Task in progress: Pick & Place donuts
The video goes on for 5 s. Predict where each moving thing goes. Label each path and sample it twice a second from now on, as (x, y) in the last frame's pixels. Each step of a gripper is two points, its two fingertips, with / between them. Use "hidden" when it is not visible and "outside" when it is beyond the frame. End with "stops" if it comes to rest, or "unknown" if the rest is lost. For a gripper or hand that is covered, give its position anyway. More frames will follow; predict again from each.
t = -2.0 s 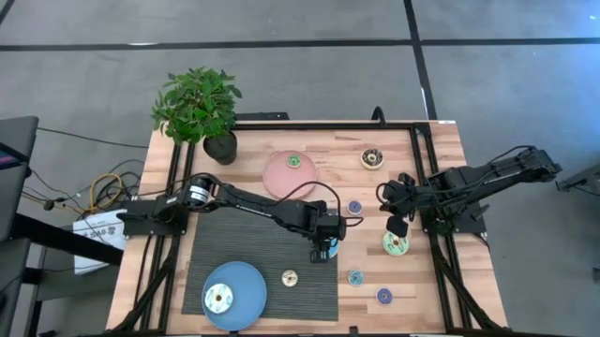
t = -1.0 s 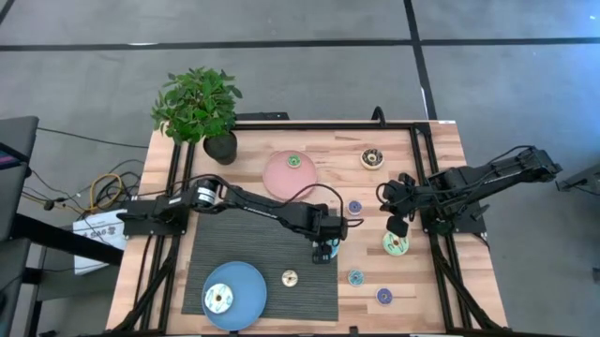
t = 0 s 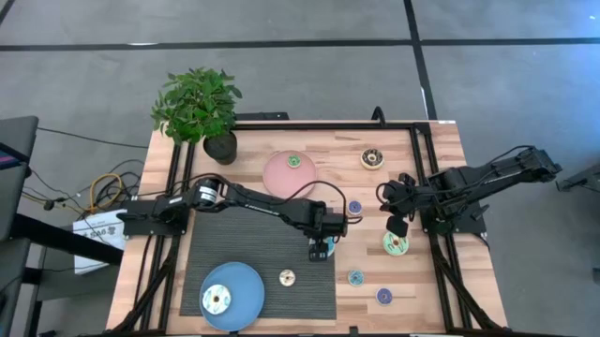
large blue sprinkled donut: (322, 245) (322, 245) (322, 245) (314, 237) (306, 229) (297, 221) (291, 216) stops
robot's left gripper: (322, 230)/(323, 246) (322, 233)/(323, 244) (322, 234)/(323, 244) (319, 218)/(320, 228) (302, 214)/(302, 225) (285, 218)/(286, 229) (281, 219)/(285, 229) (280, 210)/(290, 220) (282, 207)/(293, 216) stops
robot's right gripper: (381, 209)/(381, 209) (381, 209)/(381, 209) (381, 209)/(381, 209) (377, 209)/(377, 209) (370, 209)/(370, 209) (363, 212)/(363, 212) (360, 219)/(360, 219) (358, 220)/(358, 220) (360, 220)/(360, 220) (366, 218)/(366, 218) (367, 217)/(367, 217)

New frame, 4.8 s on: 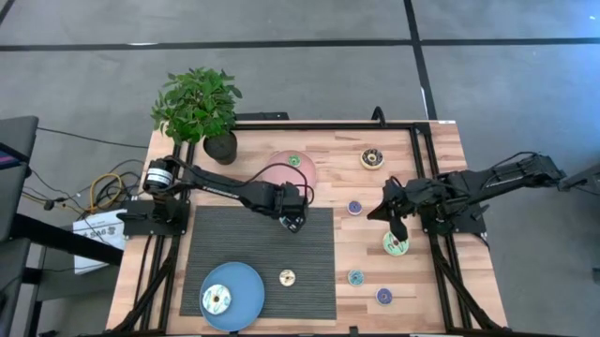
large blue sprinkled donut: (291, 216) (291, 216) (291, 217) (291, 218) (292, 219) (292, 218) (287, 221) (266, 239) (241, 266) (231, 276) (231, 278)
robot's left gripper: (281, 205)/(291, 214) (281, 204)/(291, 213) (281, 202)/(291, 212) (283, 211)/(293, 221) (284, 213)/(292, 220) (287, 213)/(293, 219) (288, 212)/(293, 219) (255, 227)/(260, 235) (235, 260)/(238, 269) (229, 265)/(231, 273) (227, 268)/(229, 277)
robot's right gripper: (367, 217)/(367, 217) (368, 217)/(368, 217) (368, 217)/(368, 217) (368, 217)/(368, 217) (368, 217)/(368, 217) (368, 217)/(368, 217) (368, 217)/(368, 217) (362, 216)/(362, 216) (347, 219)/(347, 219) (340, 219)/(340, 219) (340, 219)/(340, 219)

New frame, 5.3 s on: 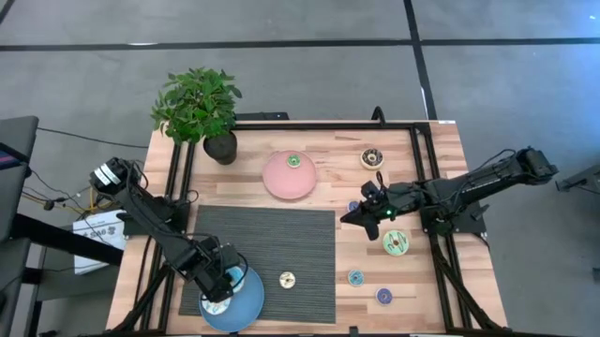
robot's left gripper: (227, 269)/(230, 278) (225, 270)/(229, 282) (223, 271)/(227, 284) (222, 265)/(228, 278) (245, 244)/(251, 255) (263, 215)/(270, 226) (269, 209)/(276, 220) (276, 203)/(278, 208) (279, 206)/(279, 206) (274, 207)/(274, 207) (258, 189)/(258, 189)
robot's right gripper: (341, 220)/(341, 220) (341, 223)/(341, 223) (341, 223)/(341, 223) (341, 223)/(341, 223) (340, 219)/(340, 219) (339, 209)/(339, 209) (342, 209)/(342, 209) (339, 197)/(340, 194) (336, 179)/(339, 175) (353, 146)/(364, 142) (375, 153)/(388, 151)

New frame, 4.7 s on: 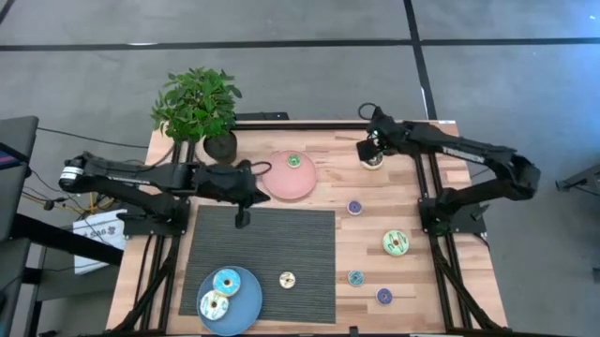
large chocolate drizzled donut: (372, 159) (372, 159) (372, 159) (373, 154) (364, 157) (311, 211) (271, 255) (280, 255) (287, 255) stops
robot's left gripper: (270, 198)/(270, 198) (251, 187)/(251, 187) (248, 187)/(248, 187) (248, 190)/(248, 190) (248, 199)/(248, 199) (254, 219)/(254, 219) (244, 222)/(244, 222) (241, 220)/(241, 220) (241, 220)/(241, 220) (240, 220)/(240, 220) (245, 221)/(245, 221)
robot's right gripper: (369, 148)/(383, 145) (375, 156)/(388, 154) (370, 160)/(381, 158) (373, 157)/(379, 155) (359, 175)/(364, 171) (314, 224)/(319, 220) (266, 259)/(269, 252) (289, 256)/(293, 249) (287, 256)/(295, 245) (289, 254)/(296, 241) (316, 244)/(317, 240)

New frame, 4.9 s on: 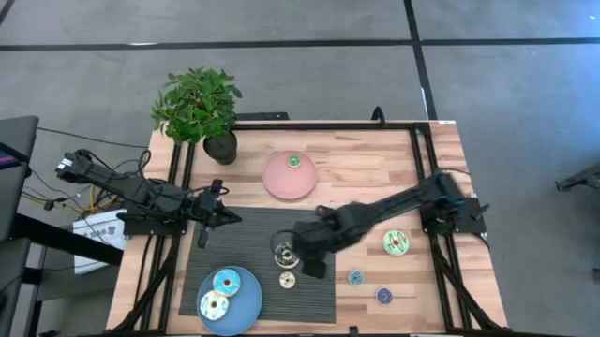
robot's left gripper: (242, 220)/(242, 220) (265, 223)/(265, 223) (290, 221)/(290, 221) (301, 227)/(301, 227) (286, 217)/(288, 227) (287, 225)/(289, 239) (285, 237)/(289, 252) (284, 238)/(287, 253) (284, 237)/(287, 252) (284, 240)/(286, 251) (284, 243)/(285, 251)
robot's right gripper: (309, 245)/(310, 238) (352, 228)/(352, 227) (368, 216)/(368, 216) (368, 212)/(368, 212) (372, 220)/(372, 220) (375, 221)/(375, 221) (379, 219)/(379, 219) stops

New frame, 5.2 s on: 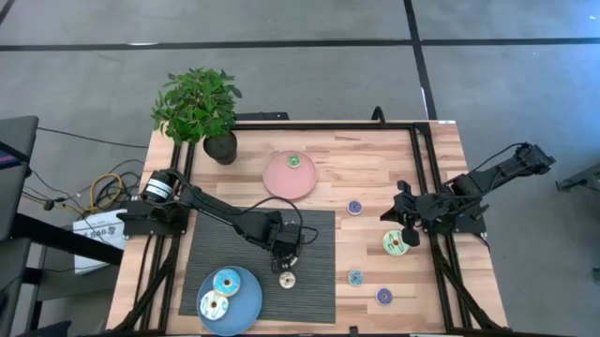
large chocolate drizzled donut: (285, 256) (285, 256) (286, 256) (269, 275) (252, 294) (239, 309) stops
robot's left gripper: (284, 244)/(285, 251) (283, 246)/(284, 252) (283, 245)/(285, 251) (266, 274)/(269, 279) (244, 300)/(249, 303) (231, 305)/(236, 309) (233, 303)/(238, 307) (232, 300)/(239, 307) (232, 300)/(242, 307) (241, 292)/(251, 299) (273, 241)/(280, 250)

